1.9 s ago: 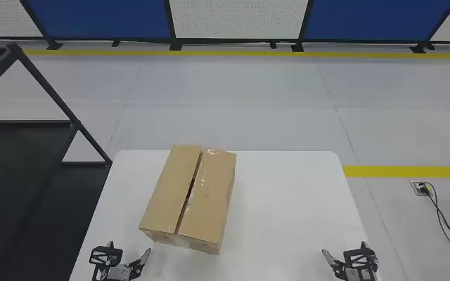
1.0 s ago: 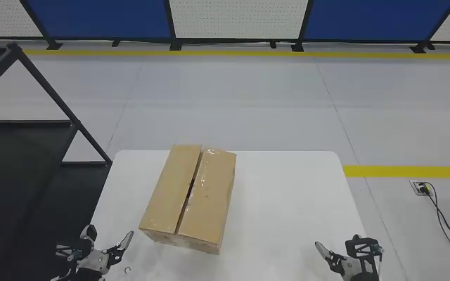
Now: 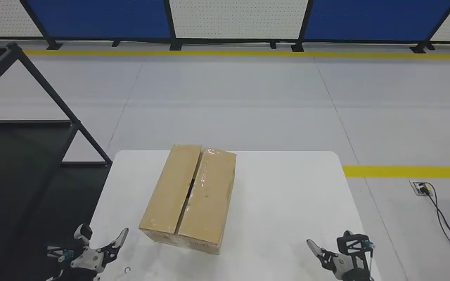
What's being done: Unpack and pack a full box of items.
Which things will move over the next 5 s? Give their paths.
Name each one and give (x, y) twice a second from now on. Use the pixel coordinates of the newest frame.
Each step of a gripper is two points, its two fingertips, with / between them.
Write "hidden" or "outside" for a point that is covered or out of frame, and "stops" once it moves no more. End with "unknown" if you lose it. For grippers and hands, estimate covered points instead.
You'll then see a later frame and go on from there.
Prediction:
brown cardboard box: (191, 199) (191, 199) (191, 199) (191, 199) (191, 199) (191, 199) (192, 199) (193, 198) (196, 198) (204, 199) (210, 199)
robot's left gripper: (81, 226)/(129, 231) (75, 224)/(123, 227) (62, 216)/(112, 216) (82, 204)/(129, 210) (71, 208)/(120, 206) (75, 208)/(123, 207) (94, 208)/(140, 215) (109, 210)/(154, 224) (108, 211)/(152, 223) (132, 209)/(173, 228) (128, 206)/(172, 224)
robot's right gripper: (306, 242)/(348, 234) (299, 238)/(341, 230) (295, 223)/(337, 221) (295, 221)/(337, 223) (261, 237)/(302, 226) (256, 242)/(296, 228) (253, 243)/(293, 230) (259, 242)/(300, 232) (261, 242)/(302, 231) (265, 242)/(306, 231) (250, 247)/(293, 227)

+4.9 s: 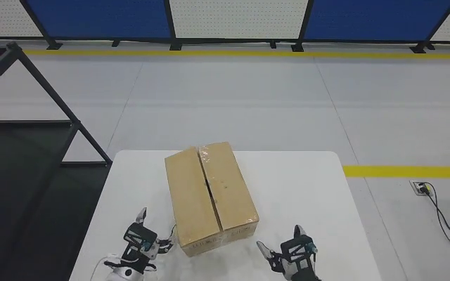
brown cardboard box: (210, 199) (210, 199) (210, 199) (210, 199) (210, 199) (210, 199) (210, 199) (218, 202) (225, 206) (226, 210) (227, 213)
robot's left gripper: (141, 207)/(182, 229) (79, 211)/(128, 213) (79, 211)/(128, 213) (74, 213)/(124, 214) (72, 215)/(122, 215) (70, 215)/(121, 214) (69, 216)/(120, 214) (70, 216)/(121, 215) (74, 214)/(124, 213) (76, 212)/(125, 212) (79, 212)/(128, 214)
robot's right gripper: (256, 244)/(299, 227) (247, 246)/(292, 224) (229, 251)/(269, 218) (221, 252)/(251, 218) (223, 237)/(239, 212) (227, 223)/(236, 207) (230, 213)/(231, 213) (238, 215)/(238, 215) (257, 217)/(257, 217) (256, 227)/(257, 227) (259, 230)/(259, 230)

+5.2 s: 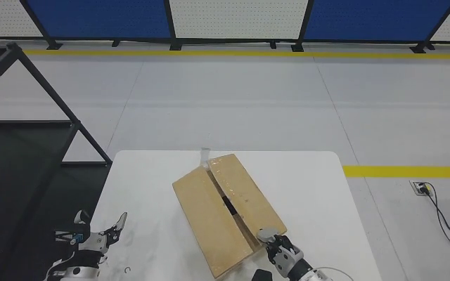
brown cardboard box: (227, 215) (227, 216) (228, 220) (230, 222) (230, 222) (230, 222) (232, 222) (234, 222) (236, 222) (238, 222) (240, 221)
robot's left gripper: (79, 212)/(128, 214) (88, 212)/(136, 218) (95, 211)/(142, 219) (98, 210)/(144, 219) (101, 203)/(146, 213) (126, 175)/(165, 193) (147, 172)/(181, 194) (147, 181)/(182, 202) (150, 189)/(186, 211) (156, 195)/(192, 220) (155, 202)/(192, 227)
robot's right gripper: (259, 230)/(259, 230) (260, 230)/(260, 230) (264, 238)/(264, 238) (266, 239)/(269, 229) (274, 254)/(294, 219) (281, 278)/(305, 244) (282, 271)/(307, 239) (280, 250)/(308, 220) (285, 237)/(315, 211) (283, 232)/(311, 205) (294, 221)/(324, 196)

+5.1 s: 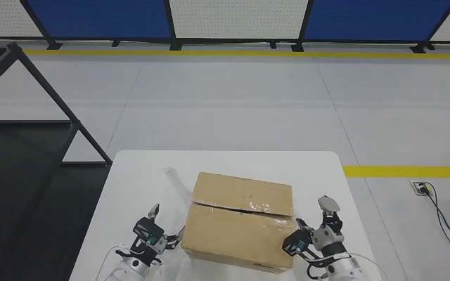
robot's left gripper: (155, 203)/(191, 228) (154, 205)/(190, 230) (157, 203)/(193, 230) (158, 204)/(194, 231) (139, 196)/(177, 218) (148, 190)/(174, 217) (151, 181)/(171, 207) (159, 171)/(177, 195) (143, 171)/(168, 189) (128, 183)/(157, 194) (117, 201)/(147, 206)
robot's right gripper: (297, 220)/(327, 195) (299, 253)/(322, 220) (286, 273)/(314, 240) (283, 255)/(314, 226) (287, 251)/(324, 225) (293, 251)/(333, 227) (290, 249)/(329, 225) (294, 251)/(334, 228) (292, 251)/(332, 228) (291, 249)/(331, 225) (286, 245)/(325, 220)

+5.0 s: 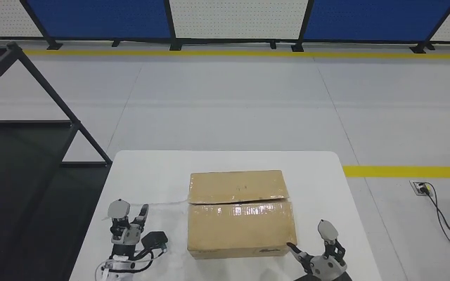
robot's left gripper: (117, 201)/(147, 206) (128, 207)/(154, 217) (128, 217)/(154, 225) (123, 207)/(148, 217) (137, 213)/(157, 227) (129, 232)/(159, 240) (126, 239)/(160, 248) (114, 208)/(160, 234) (120, 204)/(164, 237) (128, 200)/(157, 243) (132, 199)/(159, 239)
robot's right gripper: (286, 245)/(325, 220) (285, 245)/(323, 220) (285, 243)/(321, 216) (280, 237)/(312, 208) (286, 237)/(320, 208) (288, 235)/(310, 196) (290, 232)/(311, 193) (315, 221)/(343, 170) (305, 228)/(326, 175) (312, 204)/(313, 173) (310, 199)/(309, 176)

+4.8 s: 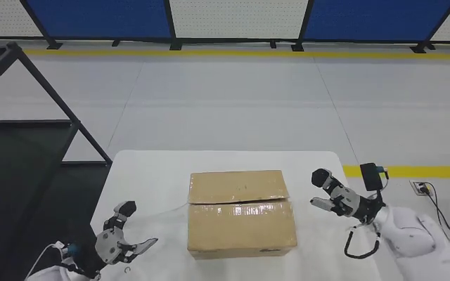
robot's left gripper: (129, 199)/(157, 243) (149, 204)/(168, 238) (149, 204)/(160, 236) stops
robot's right gripper: (312, 203)/(314, 172) (311, 200)/(305, 192) (303, 213)/(295, 207) (298, 221)/(285, 210) (310, 275)/(283, 247) outside/(284, 269) outside/(282, 272) outside/(279, 255) (322, 201)/(298, 208) (298, 191)/(286, 210) (288, 175)/(275, 192)

